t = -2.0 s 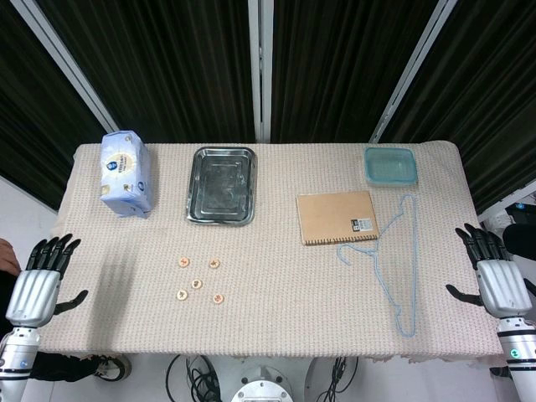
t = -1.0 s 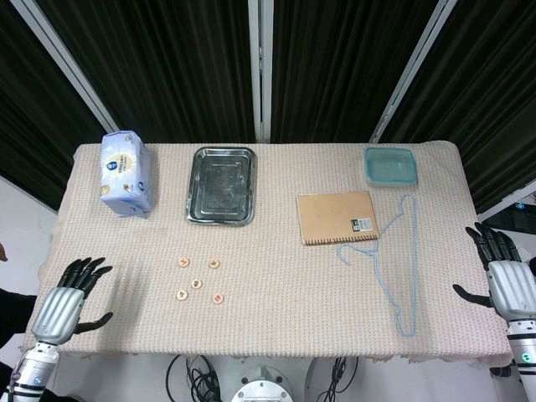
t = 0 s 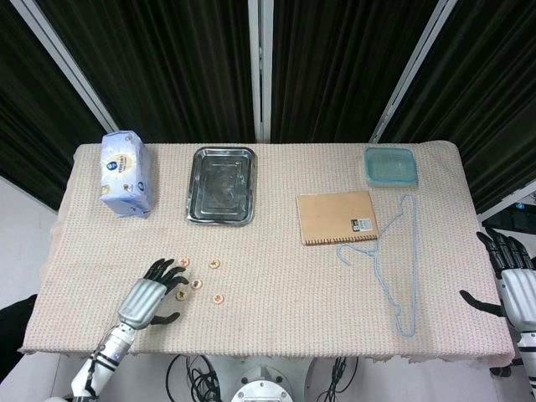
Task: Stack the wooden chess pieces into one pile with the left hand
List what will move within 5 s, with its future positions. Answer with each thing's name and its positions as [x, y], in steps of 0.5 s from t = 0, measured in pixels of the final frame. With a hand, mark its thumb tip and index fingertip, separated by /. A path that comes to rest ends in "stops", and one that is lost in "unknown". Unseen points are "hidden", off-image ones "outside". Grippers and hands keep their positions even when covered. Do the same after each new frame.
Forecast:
round wooden chess piece with dark character: [182, 295] [182, 295] [182, 295] [182, 295] [180, 291] [198, 281] stops
left robot hand: [179, 314]/[188, 283] [180, 304]/[186, 285] [179, 302]/[183, 288] [180, 301]/[183, 289] [178, 297]/[181, 286] [195, 287]/[198, 276] [195, 288]/[199, 277] [196, 289]/[199, 278] [193, 285]/[197, 271] [189, 274]/[195, 257] [188, 268]/[193, 251]

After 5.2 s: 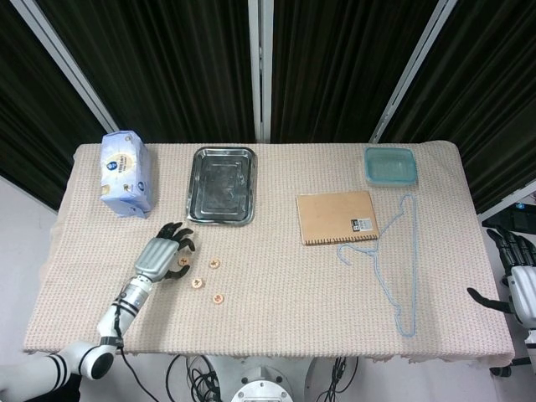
round wooden chess piece with red character: [183, 262] [183, 261] [183, 260] [188, 265] [196, 274] [196, 283] [195, 282] [197, 282] [198, 282] [198, 282] hidden
left robot hand: [188, 266]/[193, 250] [183, 266]/[187, 253] [182, 266]/[185, 255] [188, 272]/[190, 260] [196, 281]/[198, 268] [195, 288]/[198, 277] [194, 288]/[197, 277] [196, 288]/[200, 276] [198, 292]/[205, 275] [207, 302]/[216, 283] [213, 308]/[223, 291]

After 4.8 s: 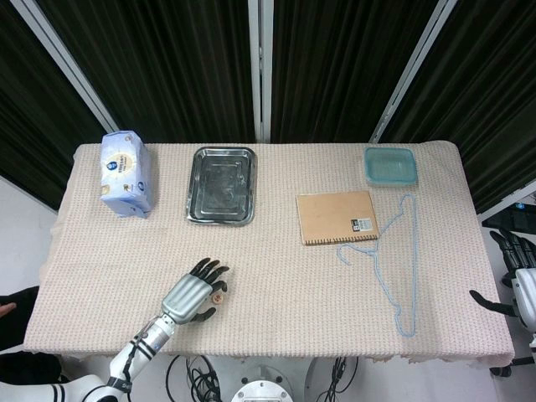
round wooden chess piece with red character: [218, 298] [218, 298] [218, 300] [218, 301] [209, 289] [200, 284] [199, 282] [199, 282] hidden hidden hidden
left robot hand: [214, 309]/[225, 291] [211, 306]/[219, 292] [213, 306]/[220, 294] [215, 306]/[220, 295] [207, 294]/[212, 283] [198, 289]/[202, 278] [195, 288]/[199, 276] [194, 285]/[204, 260] [216, 296]/[217, 281] [219, 299]/[217, 287] [217, 298]/[211, 285]

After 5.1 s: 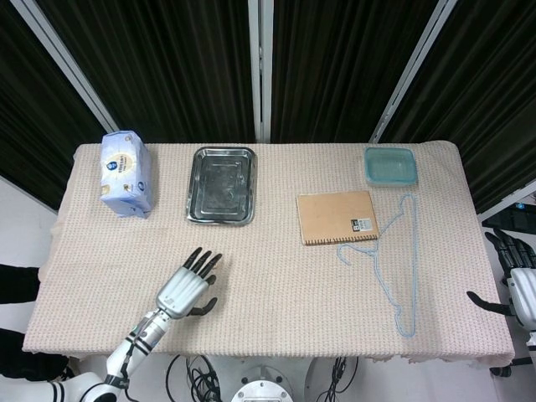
left robot hand: [216, 298]/[210, 284] [215, 300]/[210, 285] [212, 299]/[207, 286] [210, 298]/[205, 285] [209, 297]/[205, 284] [209, 295]/[205, 283] [207, 294]/[204, 282] [206, 293]/[203, 281] [208, 291]/[207, 278] [215, 282]/[224, 265] [217, 282]/[226, 262]

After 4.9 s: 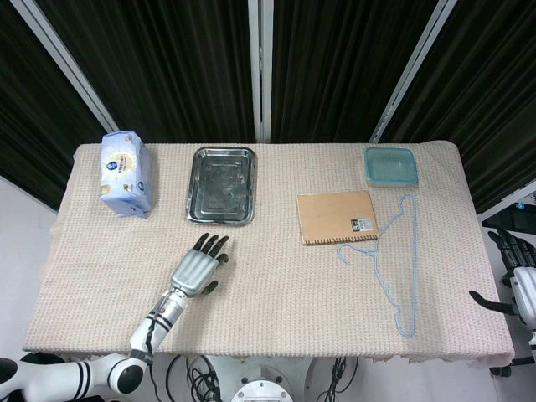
round wooden chess piece with red character: hidden hidden [214, 263] [214, 264] [214, 266] [215, 266] [214, 267] [194, 277] [194, 284] stops
left robot hand: [217, 281]/[226, 261] [218, 282]/[225, 261] [214, 277]/[218, 256] [213, 273]/[216, 256] [213, 271]/[215, 260] [215, 271]/[216, 260] [214, 273]/[215, 261] [194, 283]/[194, 271] [194, 290]/[195, 278] stops

